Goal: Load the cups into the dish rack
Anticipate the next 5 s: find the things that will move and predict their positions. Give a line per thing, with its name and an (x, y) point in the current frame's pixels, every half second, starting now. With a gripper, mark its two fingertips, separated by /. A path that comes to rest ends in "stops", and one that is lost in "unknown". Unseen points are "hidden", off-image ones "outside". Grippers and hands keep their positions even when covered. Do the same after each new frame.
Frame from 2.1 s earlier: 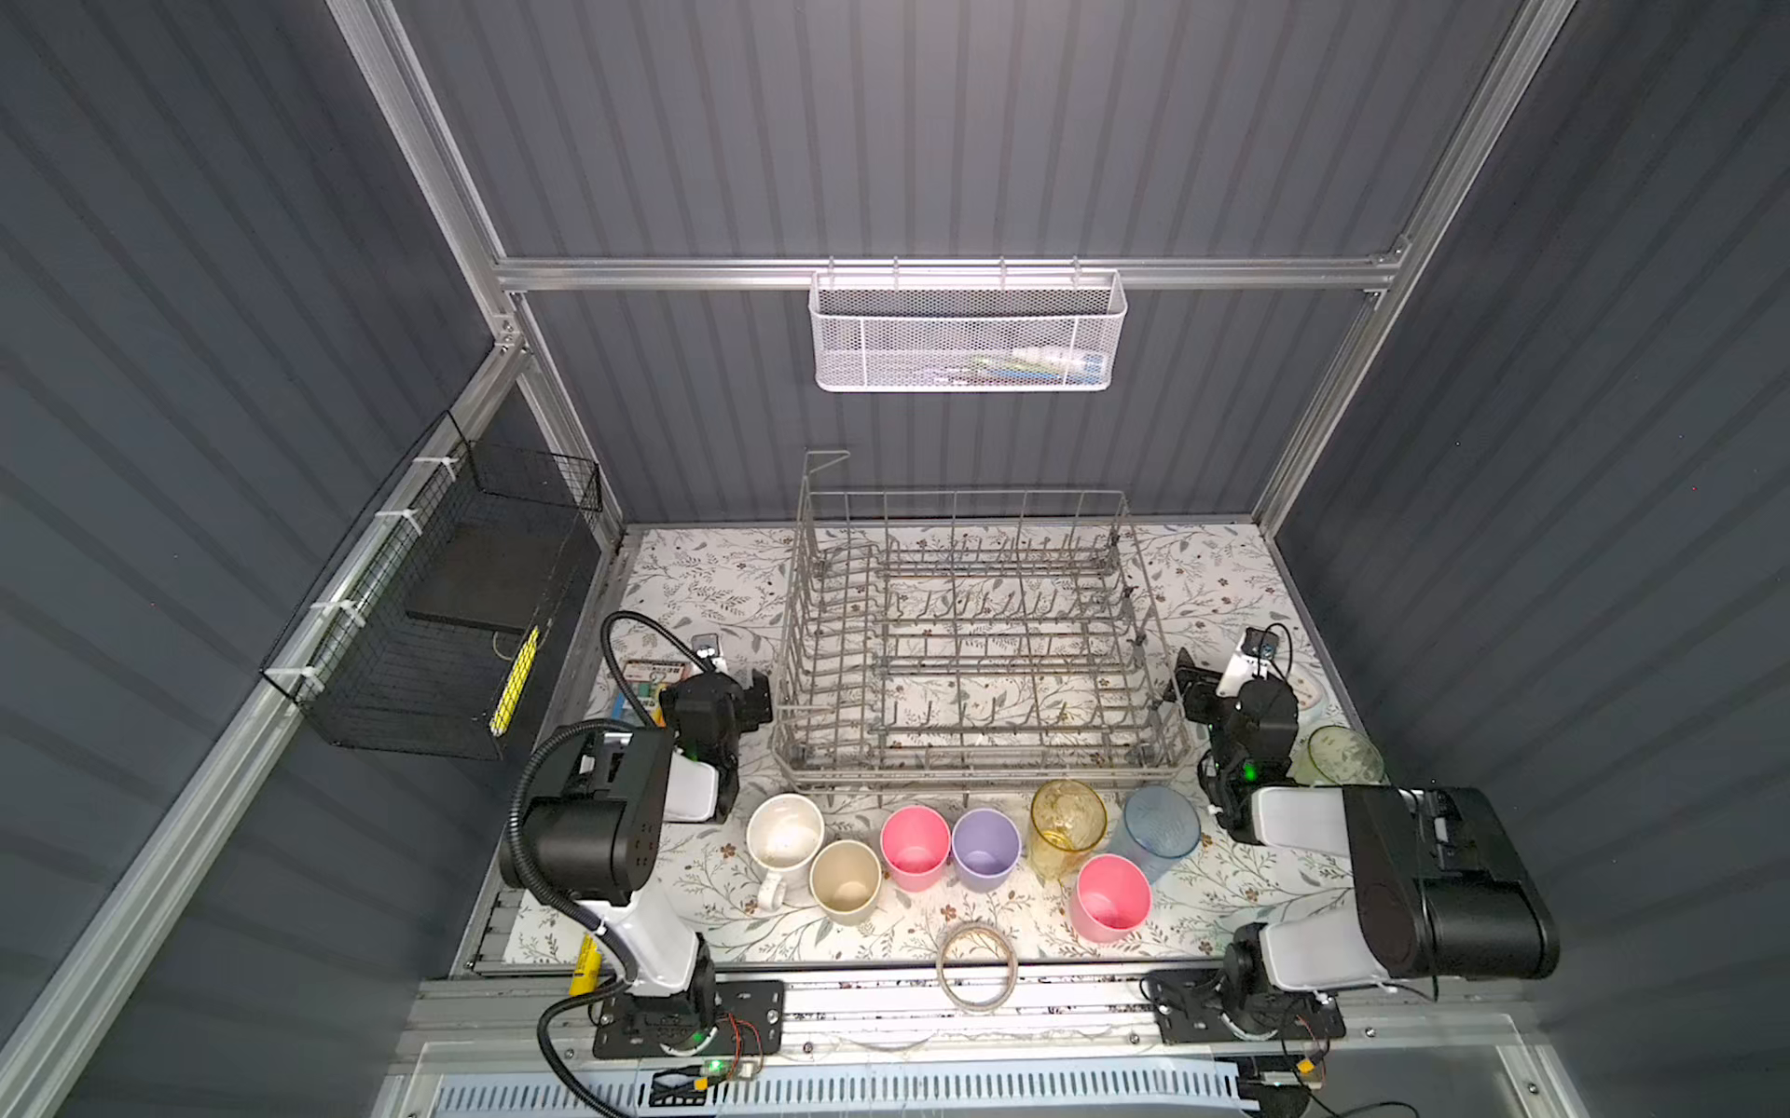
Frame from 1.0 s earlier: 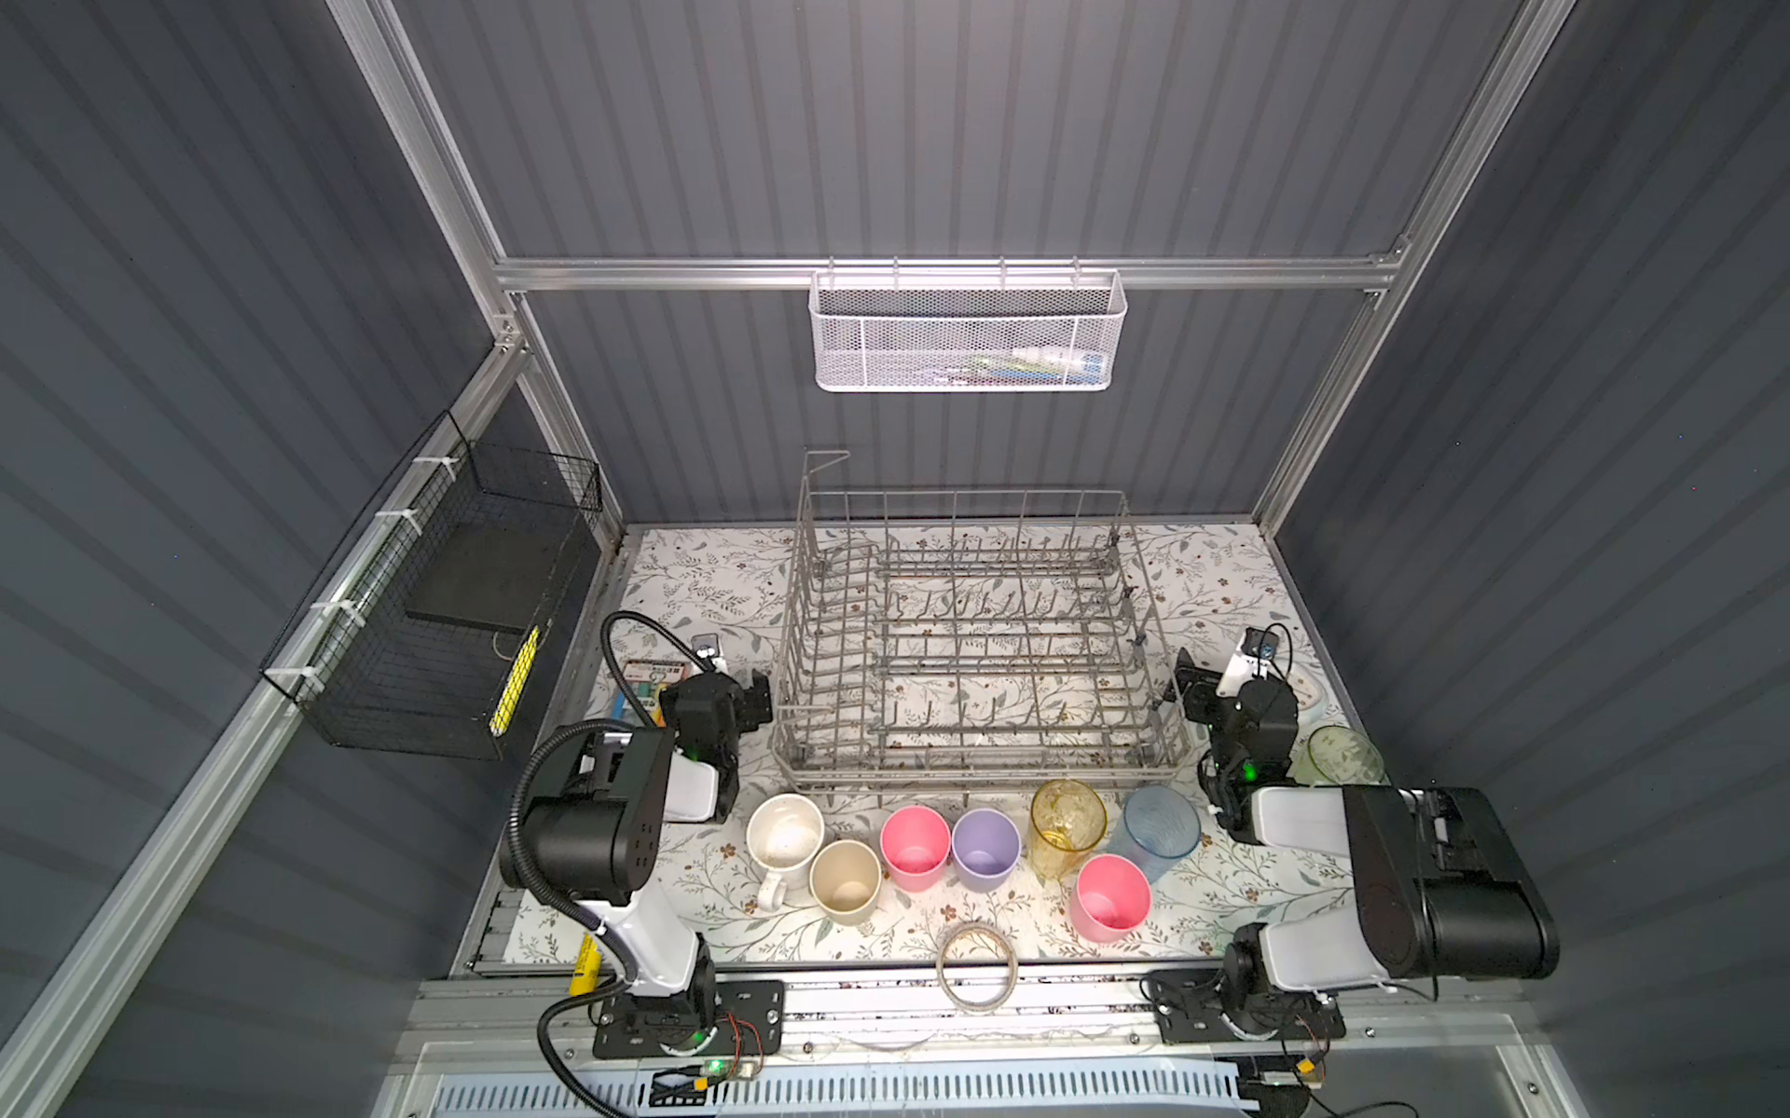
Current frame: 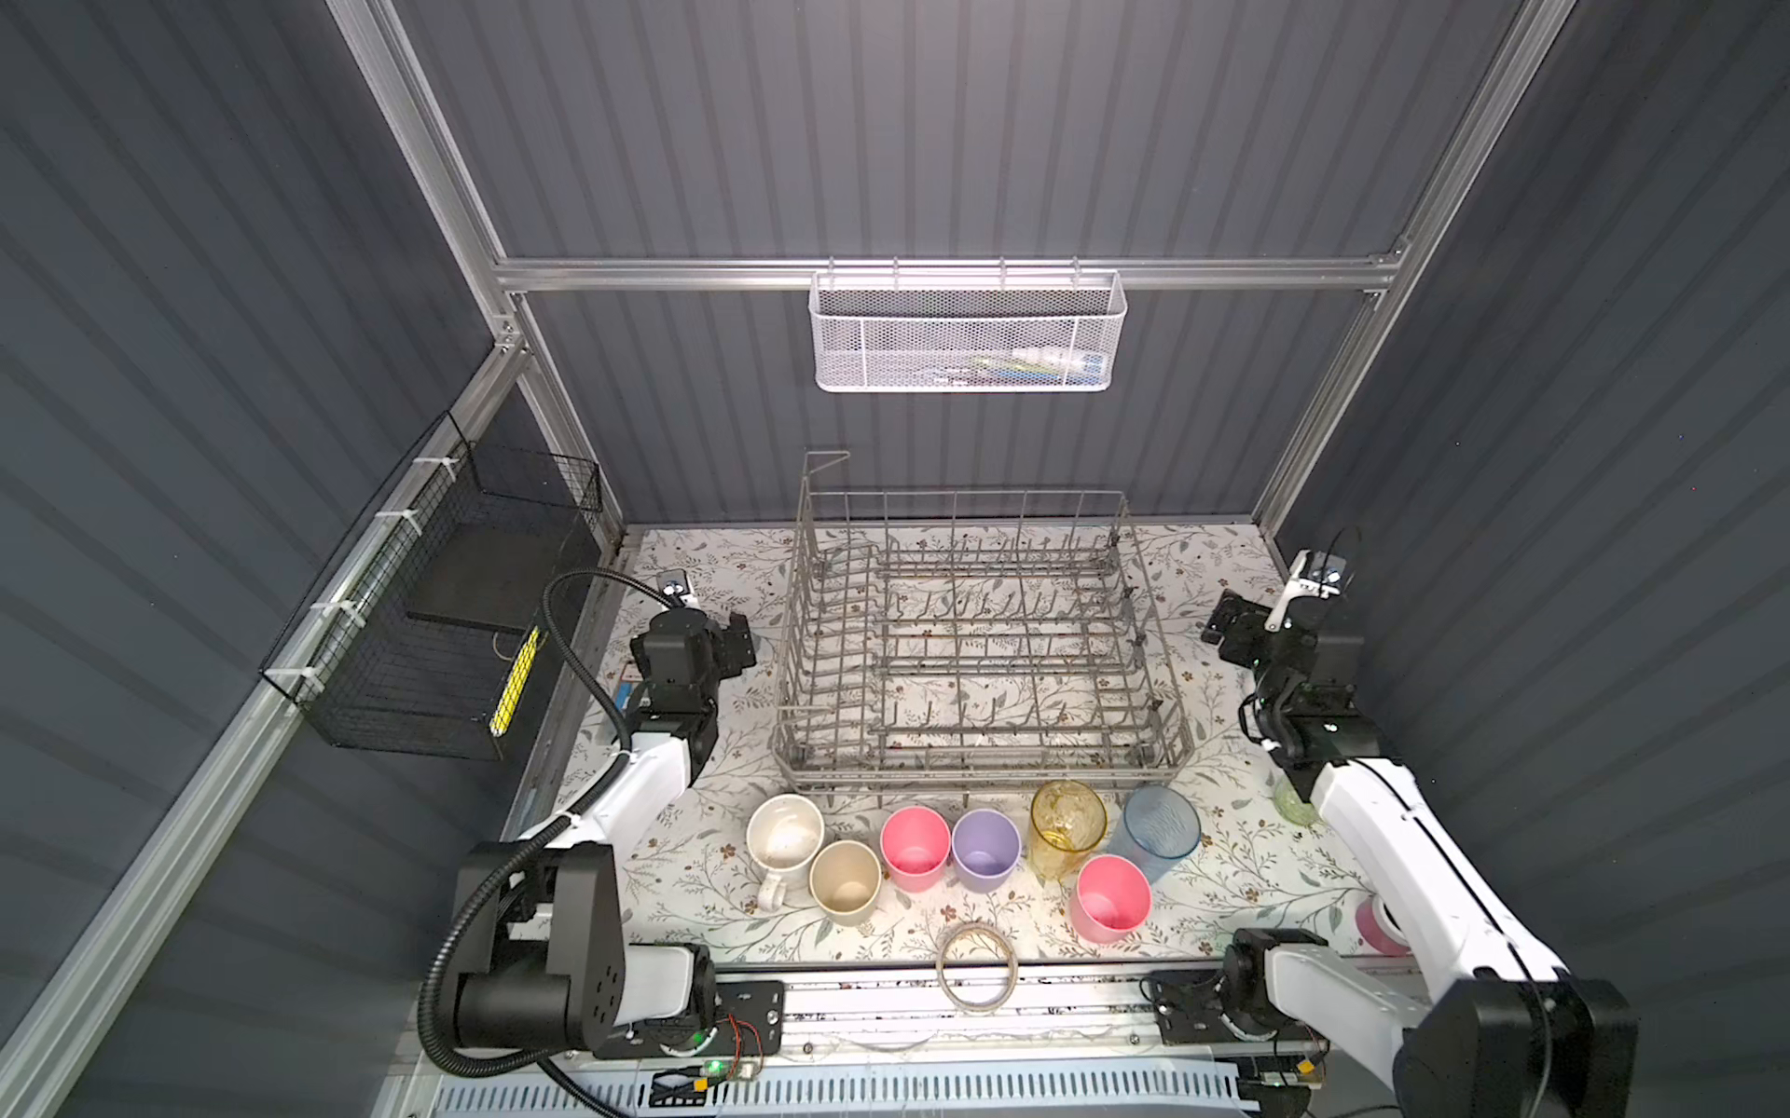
green translucent cup: (1323, 777) (1323, 777) (1323, 777) (1323, 777) (1323, 777) (1334, 763) hidden (1197, 567) (1079, 553) (988, 556) (957, 570)
robot's left gripper: (665, 630)/(734, 616) (684, 626)/(752, 614) (693, 624)/(759, 612) (695, 623)/(762, 612) (695, 623)/(762, 612) (692, 623)/(759, 611) (694, 589)/(762, 579) (746, 542)/(809, 549) (843, 544)/(877, 567) (890, 552)/(906, 585) (904, 563)/(914, 597)
robot's right gripper: (1232, 589)/(1306, 612) (1294, 651)/(1340, 675) (1300, 702)/(1330, 721) (1303, 717)/(1328, 734) (1306, 726)/(1322, 736) (1314, 731)/(1317, 733) (1325, 641)/(1328, 643) (1194, 560)/(1197, 561) (1057, 538)/(1058, 538) (1012, 547)/(1012, 547) (994, 569)/(994, 569)

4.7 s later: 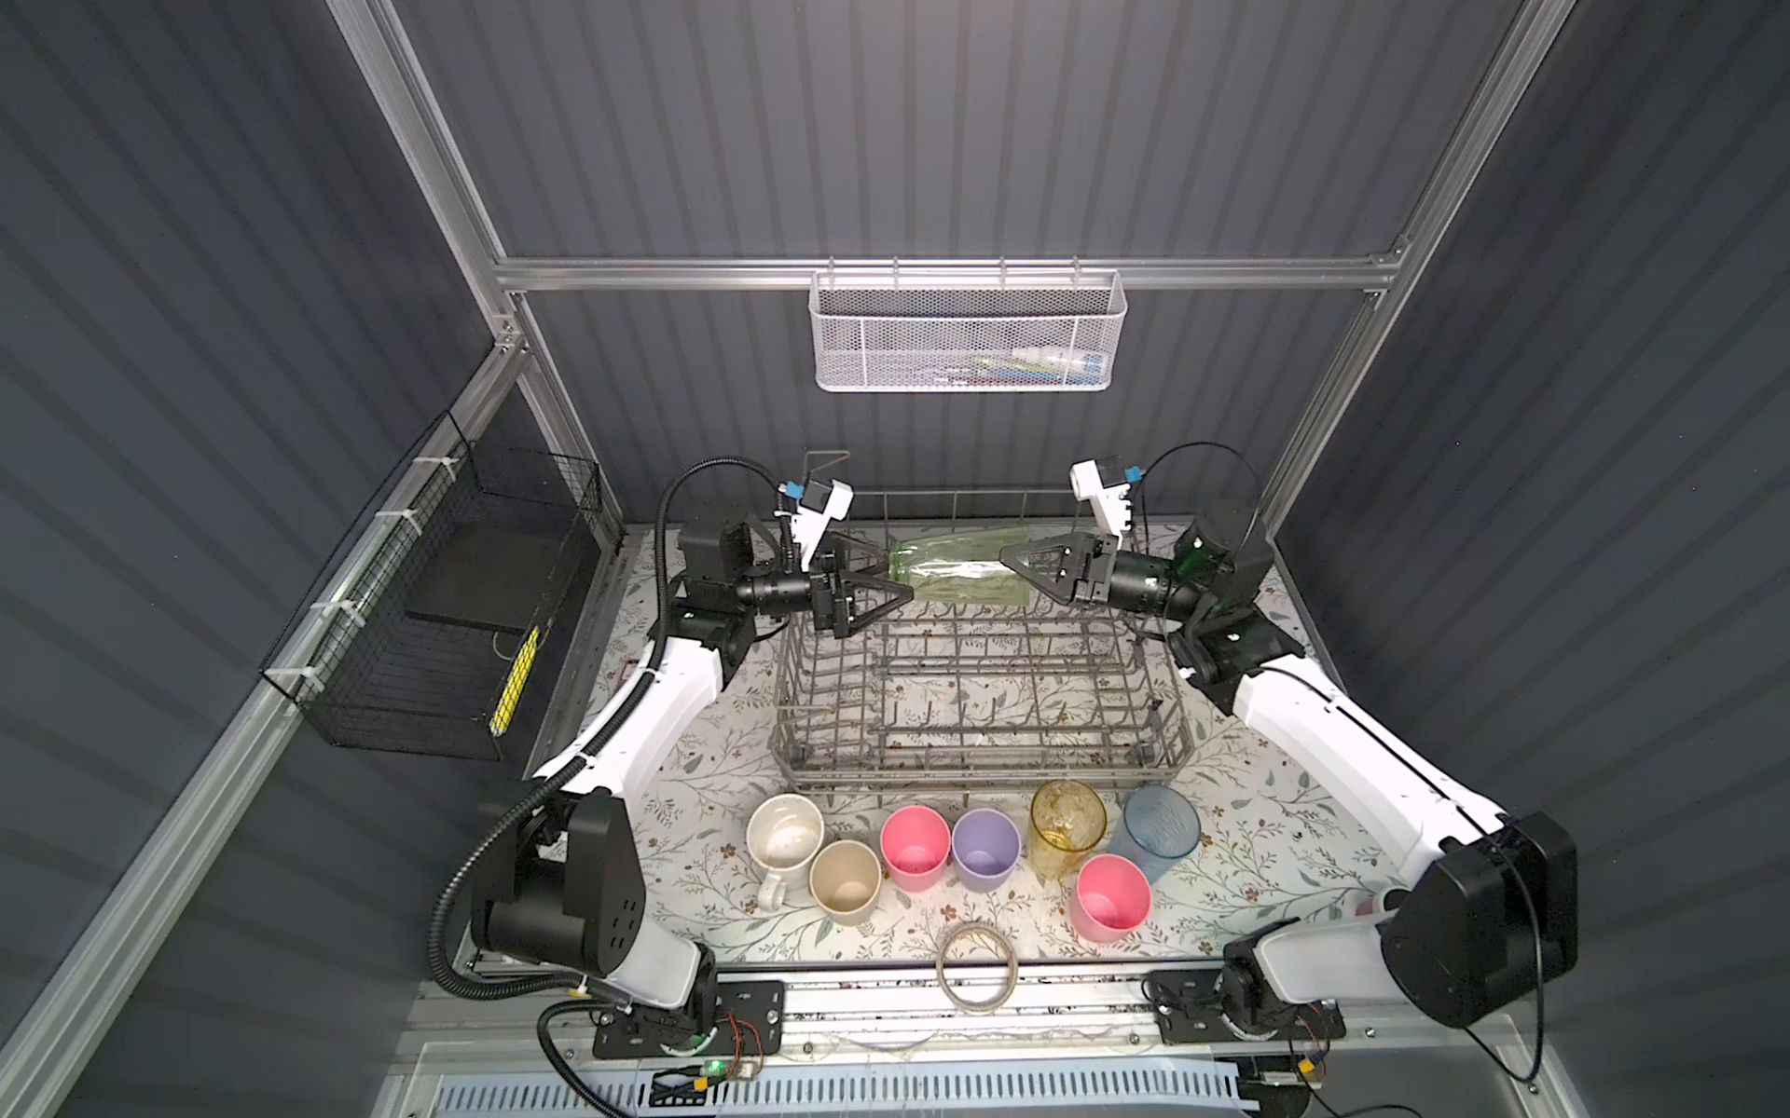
green translucent cup: (965, 565) (952, 574) (944, 580) (940, 584) (937, 581) (939, 584) (944, 593) (932, 530) (940, 536) (948, 560) (941, 575)
robot's left gripper: (898, 559)/(911, 592) (910, 566)/(917, 602) (918, 574)/(921, 604) (920, 569)/(923, 603) (921, 572)/(924, 608) (919, 574)/(924, 601) (921, 583)/(927, 610) (900, 530)/(922, 554) (891, 514)/(927, 527) (905, 540)/(944, 558) (905, 555)/(945, 577)
robot's right gripper: (1003, 561)/(1003, 562) (988, 569)/(988, 569) (983, 573)/(982, 574) (977, 579)/(976, 579) (976, 577)/(975, 577) (978, 577)/(977, 578) (1004, 564)/(999, 569) (1092, 551)/(1101, 555) (1154, 587)/(1177, 593) stops

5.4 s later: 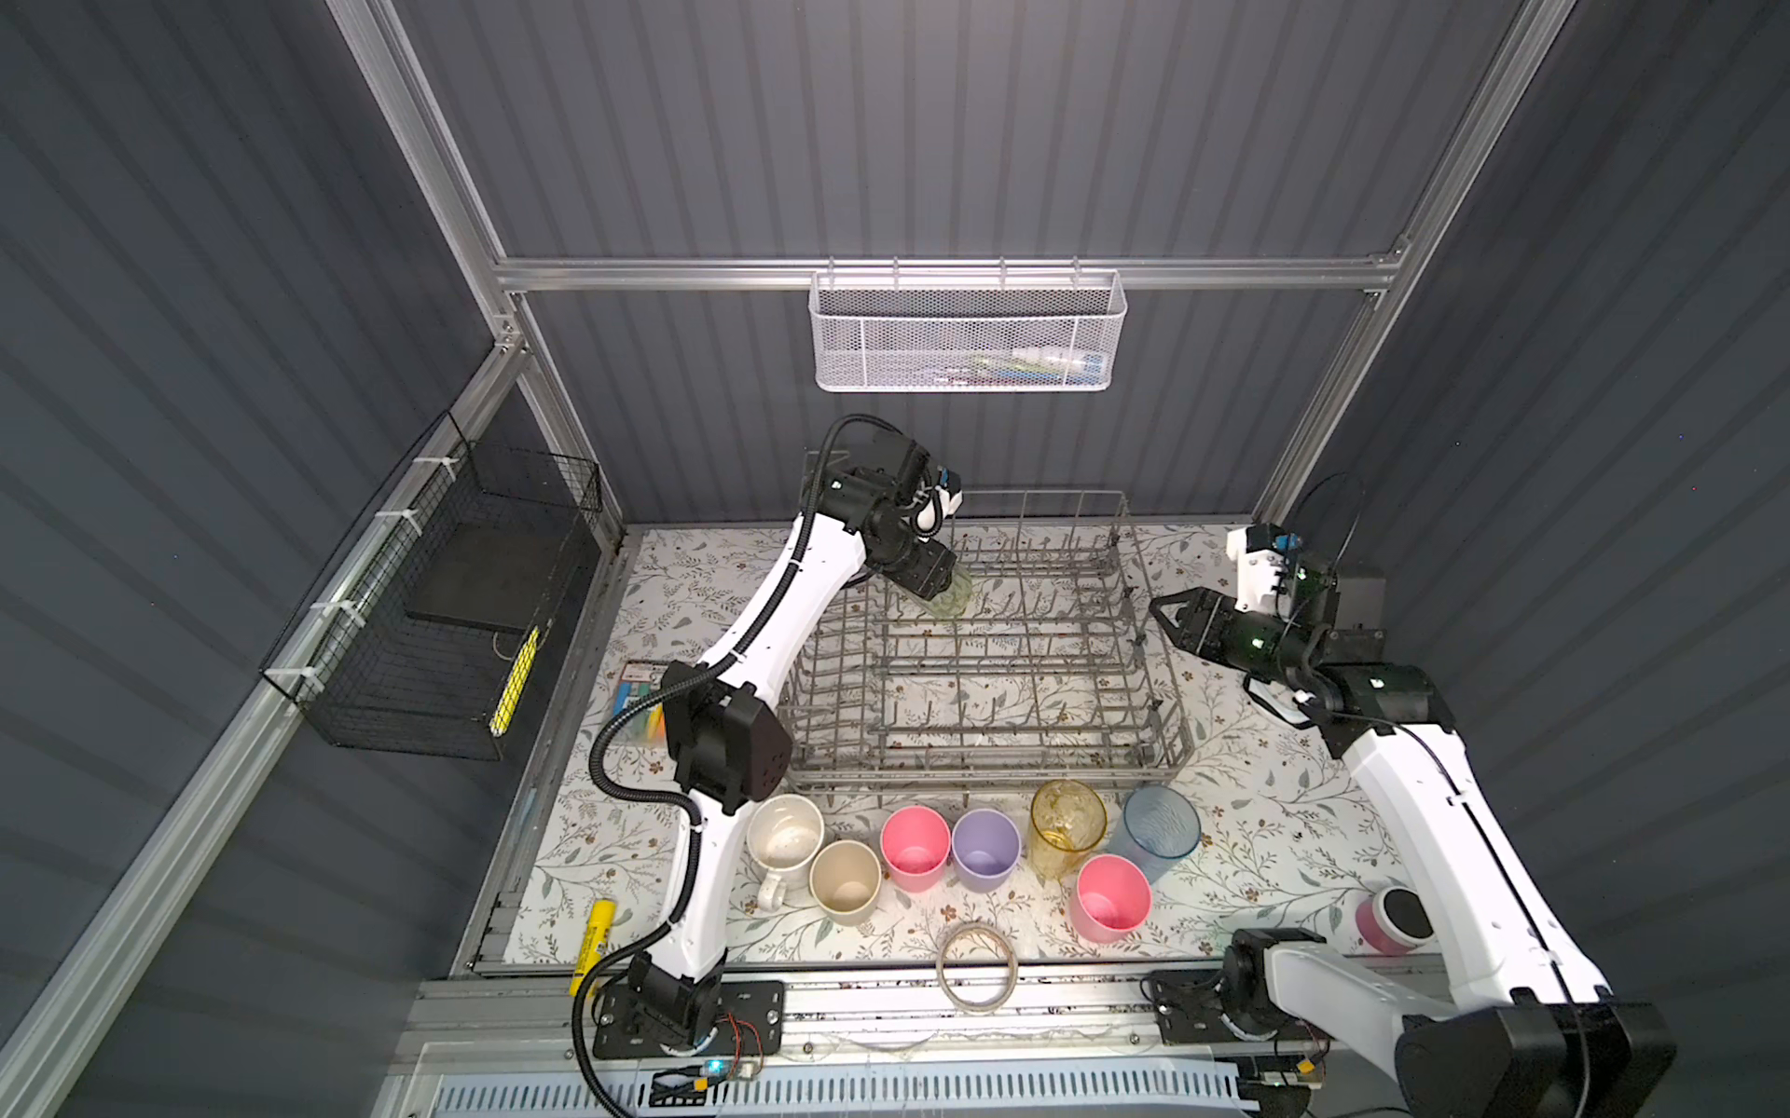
robot's left gripper: (906, 561)/(944, 583) (910, 568)/(948, 590) (912, 567)/(950, 589) (918, 572)/(955, 596) (925, 569)/(962, 594) (933, 559)/(977, 588) (926, 548)/(973, 579) (910, 512)/(967, 543) (913, 505)/(973, 534) (924, 526)/(981, 555) (925, 527)/(982, 557)
robot's right gripper: (1153, 602)/(1177, 609) (1154, 605)/(1177, 612) (1150, 610)/(1173, 618) (1148, 612)/(1171, 620) (1147, 612)/(1170, 620) (1145, 613)/(1168, 622) (1144, 616)/(1168, 624) (1126, 636)/(1154, 636) (1150, 737)/(1181, 737) (1170, 800)/(1204, 808) (1170, 822)/(1197, 831)

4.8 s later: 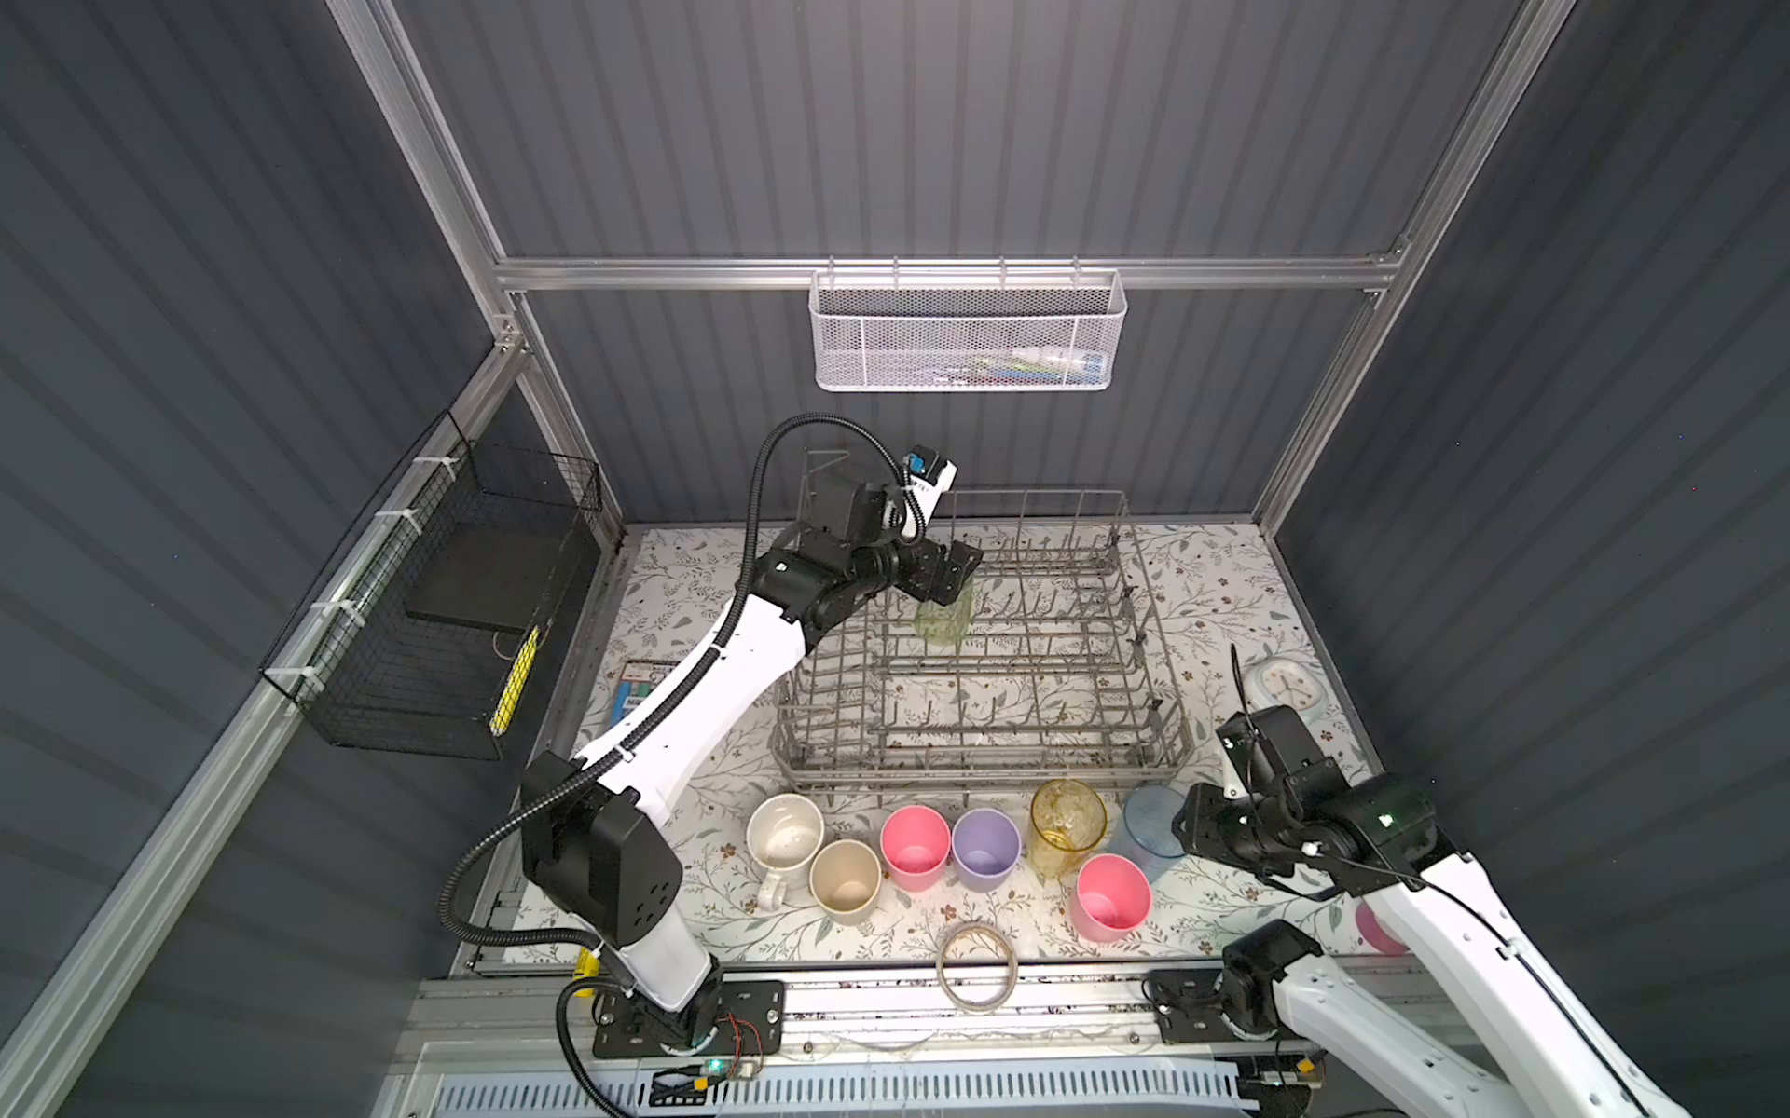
blue translucent cup: (1152, 833) (1152, 833) (1174, 837) (1242, 810) (1252, 727) (1114, 629) (1058, 579) (1029, 570) (1019, 581) (1008, 587) (999, 587)
robot's left gripper: (925, 528)/(982, 557) (925, 530)/(981, 560) (925, 528)/(982, 558) (926, 525)/(983, 555) (930, 527)/(985, 558) (981, 547)/(1018, 585) (963, 532)/(974, 568) (973, 550)/(973, 588) stops
robot's right gripper: (1171, 818)/(1202, 828) (1179, 826)/(1189, 830) (1206, 840)/(1208, 841) (1283, 821)/(1286, 823) (1319, 740)/(1322, 741) (1151, 626)/(1152, 626) (1112, 585)/(1112, 585) (1080, 585)/(1080, 586) (1063, 596)/(1063, 596) (1052, 599)/(1052, 600) (1046, 600)/(1046, 600)

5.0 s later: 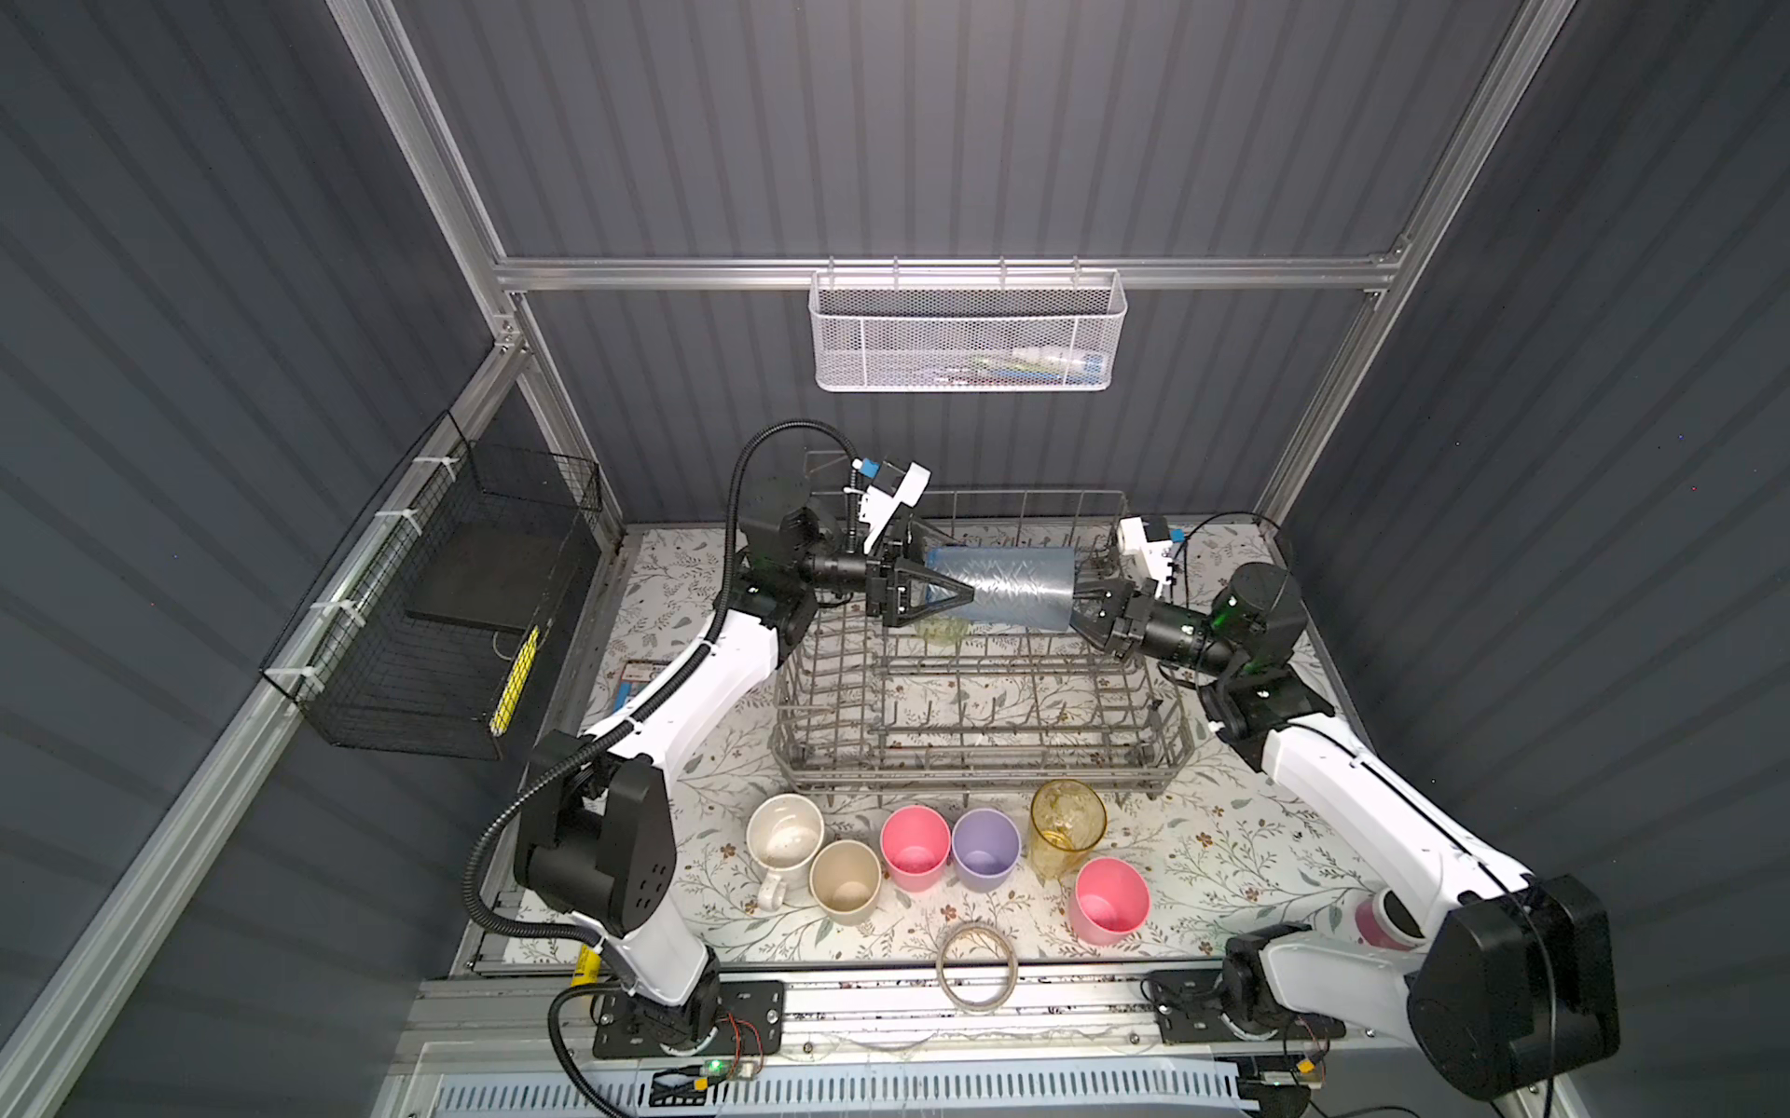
blue translucent cup: (998, 587) (994, 587) (993, 585) (994, 583) (996, 581) (996, 550) (986, 537) (943, 583) (903, 609) (898, 631) (898, 639)
robot's left gripper: (977, 558)/(972, 594) (978, 559)/(972, 595) (978, 562)/(972, 596) (977, 564)/(973, 594) (977, 562)/(974, 591) (974, 535)/(979, 563) (954, 515)/(979, 535) (904, 570)/(941, 592) (863, 584)/(905, 611) (867, 603)/(907, 630) (875, 609)/(914, 636)
robot's right gripper: (1045, 600)/(1045, 600) (1039, 600)/(1039, 600) (1040, 597)/(1040, 597) (1040, 597)/(1040, 598) (1062, 585)/(1061, 590) (1142, 593)/(1148, 601) (1168, 623)/(1187, 634) (1168, 628)/(1191, 640) stops

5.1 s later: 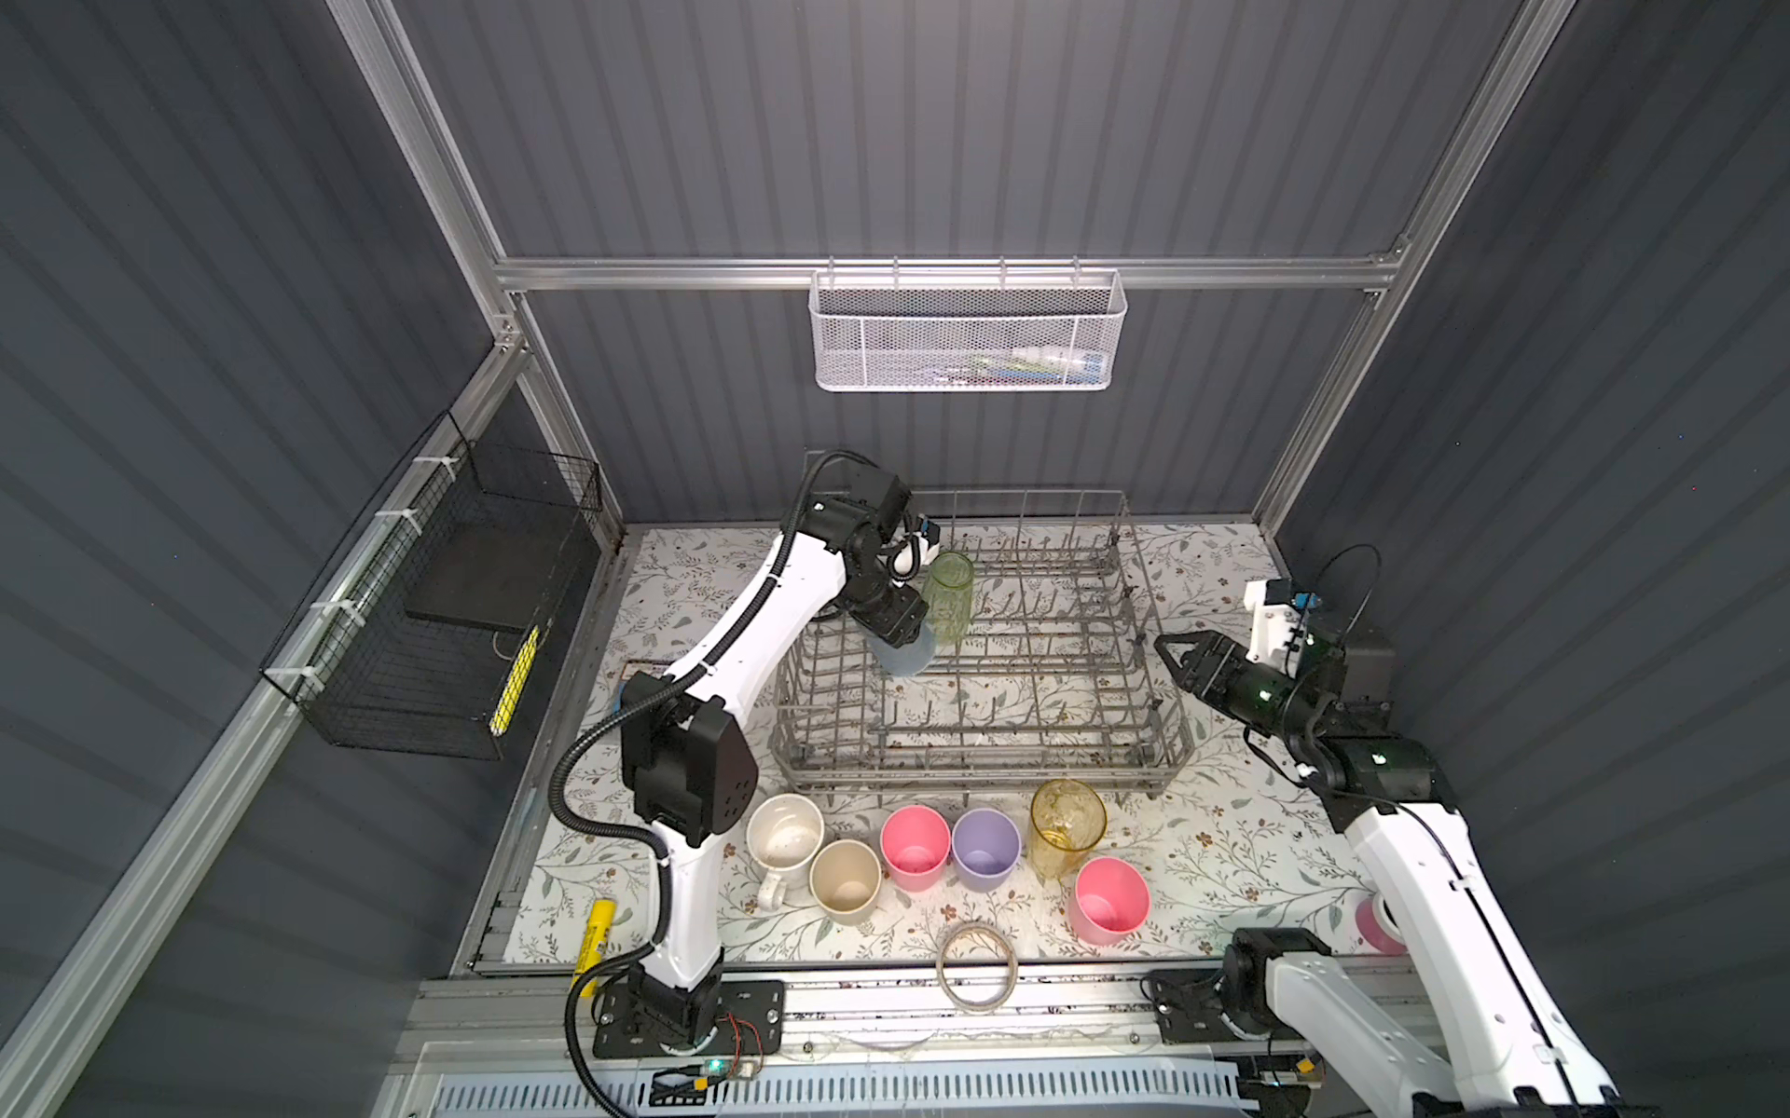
robot's left gripper: (875, 612)/(913, 638) (880, 618)/(918, 645) (883, 623)/(921, 651) (887, 622)/(925, 650) (892, 617)/(936, 650) (882, 583)/(935, 620) (899, 559)/(953, 593) (1039, 658)/(1067, 724) (1081, 760)/(1095, 827) (1072, 798)/(1081, 859) (1059, 824)/(1064, 867)
robot's right gripper: (1159, 639)/(1183, 652) (1157, 642)/(1181, 655) (1156, 643)/(1181, 656) (1155, 642)/(1180, 656) (1153, 642)/(1179, 657) (1152, 643)/(1178, 656) (1138, 672)/(1170, 674) (1171, 665)/(1203, 677) (1184, 671)/(1211, 691) stops

